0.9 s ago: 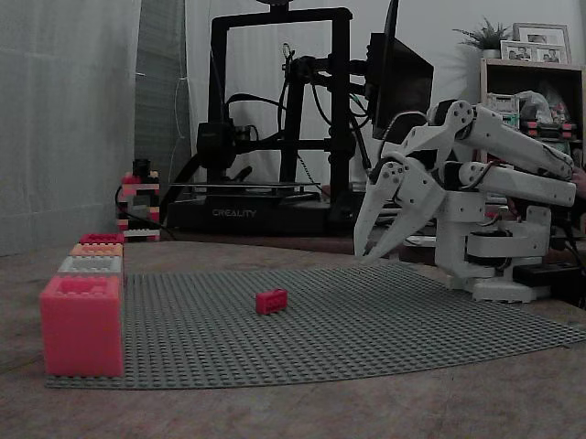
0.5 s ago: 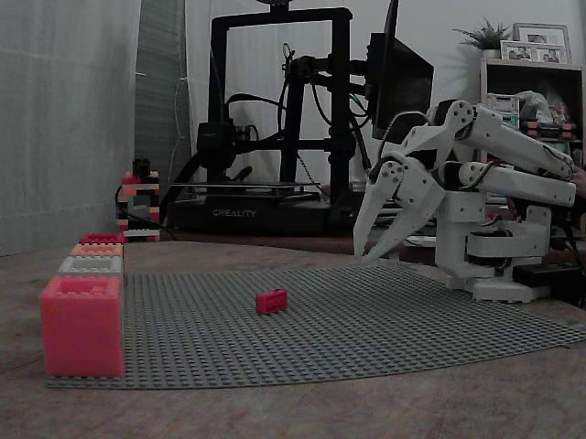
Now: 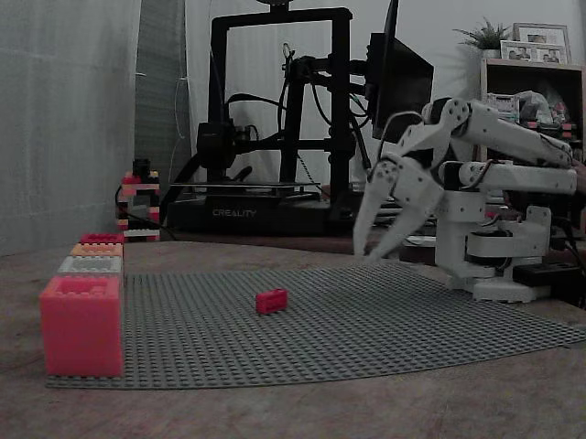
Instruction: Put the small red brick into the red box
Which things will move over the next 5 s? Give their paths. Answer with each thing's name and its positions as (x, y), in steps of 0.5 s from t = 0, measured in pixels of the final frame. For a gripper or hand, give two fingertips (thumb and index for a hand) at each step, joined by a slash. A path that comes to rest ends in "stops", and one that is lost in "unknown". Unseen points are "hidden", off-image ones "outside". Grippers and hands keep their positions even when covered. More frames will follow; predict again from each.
small red brick: (271, 302) (271, 302) (271, 302) (272, 302) (258, 286) (183, 224) (138, 217) hidden hidden hidden hidden
human hand: (568, 175)/(562, 164) (546, 155)/(543, 145) (537, 152)/(537, 143) (533, 151)/(535, 142) (531, 151)/(534, 143) (528, 152)/(530, 143) (520, 154)/(518, 146) (524, 156)/(523, 148) (537, 158)/(538, 149) (550, 160)/(554, 150) (557, 167)/(560, 158)
gripper: (362, 263)/(362, 263) (329, 259)/(311, 249) (300, 287)/(279, 279) (289, 307)/(267, 300) (277, 309)/(271, 306) (179, 217)/(175, 213) (136, 218)/(132, 213) (113, 223)/(110, 218) (111, 225)/(106, 216) (175, 188)/(175, 188) (322, 262)/(322, 262)

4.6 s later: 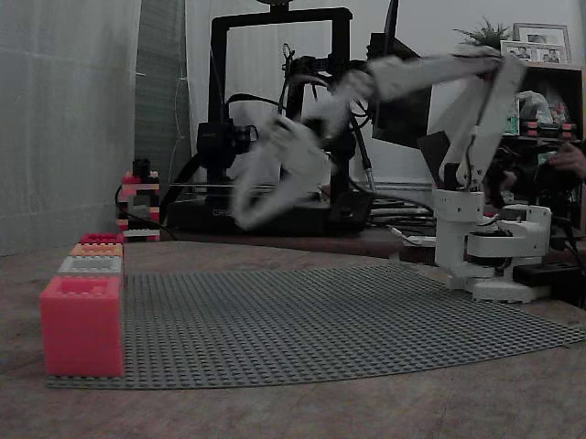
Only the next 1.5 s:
human hand: (552, 160)/(557, 150) (558, 169)/(560, 159) (564, 178)/(564, 169) (570, 187)/(568, 178)
gripper: (214, 210)/(214, 210) (334, 262)/(334, 262) (364, 268)/(364, 268) (364, 263)/(364, 263)

